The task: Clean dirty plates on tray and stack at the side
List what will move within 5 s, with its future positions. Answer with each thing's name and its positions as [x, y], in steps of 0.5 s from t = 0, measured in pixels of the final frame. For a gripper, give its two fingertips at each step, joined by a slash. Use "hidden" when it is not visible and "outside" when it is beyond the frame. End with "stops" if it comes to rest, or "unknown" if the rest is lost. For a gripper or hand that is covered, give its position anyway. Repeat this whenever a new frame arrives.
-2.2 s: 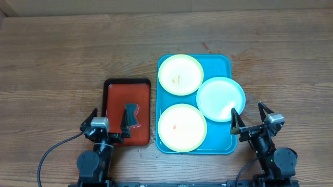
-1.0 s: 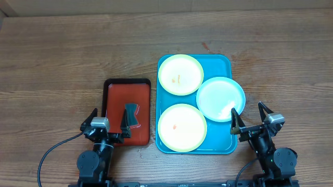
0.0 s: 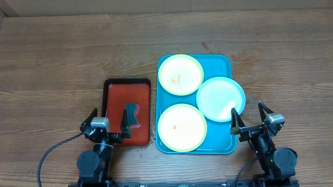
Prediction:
yellow plate: [182, 128] [182, 128] [182, 128] [182, 128] [182, 128] [183, 128] [185, 123] [187, 117] stops
light blue plate: [221, 99] [221, 99] [221, 99] [221, 99] [221, 99] [221, 99] [224, 95] [227, 92] stops
robot's left gripper: [97, 109]/[125, 110] [104, 108]/[130, 111] [105, 105]/[132, 112] [104, 98]/[132, 97] [113, 103]/[138, 101] [115, 103]/[140, 100] [108, 109]/[133, 104] [120, 113]/[133, 109] [135, 116]/[135, 116] [129, 112]/[138, 110] [132, 118]/[132, 118]
robot's right gripper: [233, 108]/[258, 103] [231, 109]/[256, 103] [238, 109]/[265, 101] [230, 84]/[257, 84] [204, 121]/[220, 120] [204, 129]/[209, 129] [210, 118]/[210, 118] stops

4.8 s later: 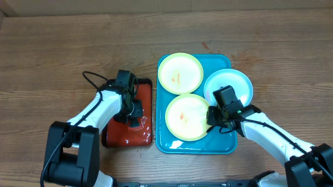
yellow plate: [189, 117] [189, 117] [189, 117] [189, 119] [189, 118] [190, 116] [188, 115] [192, 108] [192, 109] [190, 113] [188, 115]
yellow plate: [181, 74] [181, 74] [181, 74] [181, 75] [181, 75] [181, 71] [181, 71] [180, 65] stops
light blue plate: [228, 91] [228, 91] [228, 91] [228, 91] [229, 91] [231, 89] [231, 89] [235, 86] [237, 85] stops
dark green and red sponge: [134, 117] [131, 102] [177, 89] [190, 111] [180, 111] [196, 121] [177, 121] [182, 103] [181, 104] [176, 110] [169, 115]
robot's left gripper: [134, 117]/[135, 117] [131, 97]/[131, 97] [178, 87]/[178, 87] [190, 110]/[190, 110] [178, 108]/[178, 108] [200, 119]/[200, 119] [175, 123]/[175, 123] [180, 101]/[180, 101] [207, 103]/[207, 103] [198, 122]/[198, 122] [167, 106]/[167, 106]

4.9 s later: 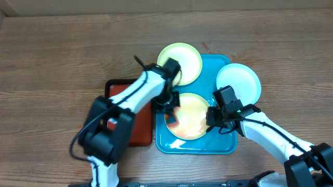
yellow plate: [188, 116] [185, 110] [181, 104] [174, 97] [151, 90] [140, 88] [136, 92] [135, 92] [135, 92] [136, 92] [166, 85]
dark green and red sponge: [172, 115] [156, 116] [140, 117] [127, 118] stops
robot's left gripper: [171, 113]/[171, 113] [137, 101]/[138, 101] [121, 118]/[128, 116] [94, 103]/[117, 92] [76, 104]/[103, 87] [76, 107]/[103, 90] stops
robot's right gripper: [212, 118]/[212, 118] [213, 119]/[213, 119] [215, 120]/[215, 120] [198, 89]/[198, 89] [170, 88]/[170, 88] [165, 92]/[165, 92] [162, 96]/[162, 96] [162, 96]/[162, 96] [162, 96]/[162, 96] [162, 96]/[162, 96] [167, 86]/[167, 86]

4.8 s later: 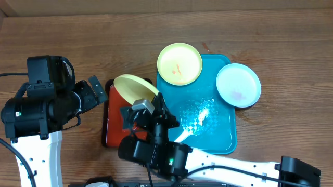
yellow plate: [137, 91] [210, 76] [284, 62] [298, 92] [289, 101] stops
light blue plate: [238, 85] [238, 85] [238, 85] [238, 85] [238, 85] [238, 85] [233, 89] [214, 99] [195, 107] stops
robot's left gripper: [75, 107]/[103, 90] [75, 107]/[103, 90] [75, 107]/[103, 90] [75, 107]/[103, 90] [75, 107]/[103, 90] [75, 107]/[103, 90] [75, 107]/[103, 90] [75, 107]/[103, 90] [75, 107]/[103, 90] [80, 104]/[105, 89] [89, 104]/[115, 93]
robot's right gripper: [163, 95]/[163, 95] [179, 74]/[179, 74] [306, 85]/[306, 85] [303, 119]/[304, 121] [261, 89]/[275, 102] [248, 102]/[256, 108] [250, 106]/[251, 106] [232, 104]/[233, 104] [218, 110]/[220, 110] [216, 98]/[226, 98] [218, 96]/[229, 98]

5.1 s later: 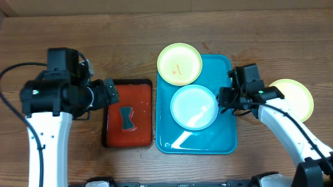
dark green and red sponge: [127, 118] [128, 120] [129, 119] [131, 116] [131, 119] [132, 123] [135, 121] [152, 102] [171, 88] [195, 98] [201, 107]
robot's left gripper: [93, 104]/[118, 94] [119, 118]/[136, 113] [128, 123]/[129, 123] [121, 110]/[134, 107] [127, 116]/[132, 115] [127, 119]/[135, 117] [130, 127]/[130, 127] [137, 89]/[137, 89] [172, 85]/[172, 85] [195, 101]/[195, 101] [211, 103]/[211, 103]
robot's right gripper: [217, 98]/[228, 99] [215, 108]/[226, 108] [215, 108]/[225, 108] [214, 108]/[225, 108] [215, 108]/[224, 109] [214, 108]/[224, 109] [217, 107]/[226, 108] [214, 106]/[217, 106] [214, 107]/[214, 107] stops

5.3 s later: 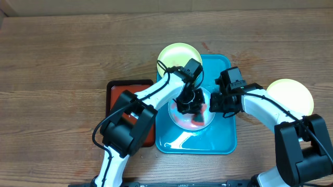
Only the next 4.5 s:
dark green and red sponge: [198, 114] [180, 106] [191, 101] [199, 103] [185, 102] [181, 105] [191, 112] [176, 105] [140, 100] [131, 114]
robot's left gripper: [199, 113]/[199, 113] [170, 102]/[170, 102] [200, 97]/[200, 97] [208, 111]/[209, 111] [178, 108]/[178, 108] [191, 93]/[192, 93] [198, 110]/[198, 110] [172, 104]/[172, 104] [132, 92]/[133, 92] [125, 119]/[130, 117]

